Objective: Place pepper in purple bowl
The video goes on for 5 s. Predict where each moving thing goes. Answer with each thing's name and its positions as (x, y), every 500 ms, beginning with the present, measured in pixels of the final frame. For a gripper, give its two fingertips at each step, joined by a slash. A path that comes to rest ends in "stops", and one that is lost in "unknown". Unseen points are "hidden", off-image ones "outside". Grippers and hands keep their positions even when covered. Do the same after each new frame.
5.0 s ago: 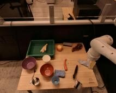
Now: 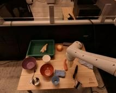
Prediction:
red chili pepper: (65, 65) (65, 64) (64, 64) (63, 63) (63, 63) (62, 62) (62, 62) stops
robot's right gripper: (69, 66)/(64, 55) (68, 66)/(63, 56) (68, 67)/(63, 57) (68, 68)/(63, 58) (68, 68)/(63, 59) (69, 68)/(63, 59) (69, 68)/(63, 59) (68, 68)/(63, 59) (68, 68)/(63, 59) (69, 68)/(63, 59) (65, 69)/(61, 59)

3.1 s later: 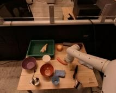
red chili pepper: (62, 62) (62, 62) (62, 62) (62, 62) (61, 61) (60, 61) (59, 61) (58, 60) (57, 60) (56, 60) (54, 60)
robot's right gripper: (68, 68)/(63, 59) (68, 68)/(63, 59) (69, 68)/(63, 59) (68, 68)/(63, 59) (65, 69)/(61, 59) (64, 67)/(63, 60) (64, 64)/(64, 63) (64, 63)/(64, 63) (64, 63)/(64, 62) (64, 61)/(63, 60) (63, 62)/(62, 57)

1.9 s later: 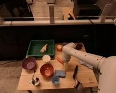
red chili pepper: (62, 62) (60, 61) (59, 61) (58, 61) (57, 60) (56, 60) (55, 60) (54, 59) (52, 59) (51, 59) (50, 58)
robot's right gripper: (65, 69)/(61, 59) (64, 68)/(62, 60) (64, 64)/(63, 62) (64, 63)/(64, 63) (64, 63)/(64, 63) (64, 61)/(64, 61) (63, 62)/(62, 57) (61, 62)/(60, 56) (58, 59)/(57, 56) (56, 57)/(56, 56) (53, 57)/(52, 56)

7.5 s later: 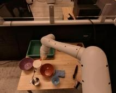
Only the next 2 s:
red chili pepper: (38, 61) (38, 61) (38, 57) (33, 59) (28, 62)
robot's right gripper: (41, 59)/(41, 58) (41, 58)/(41, 58) (41, 54)/(40, 54) (35, 55)/(35, 55) (32, 61)/(28, 57)

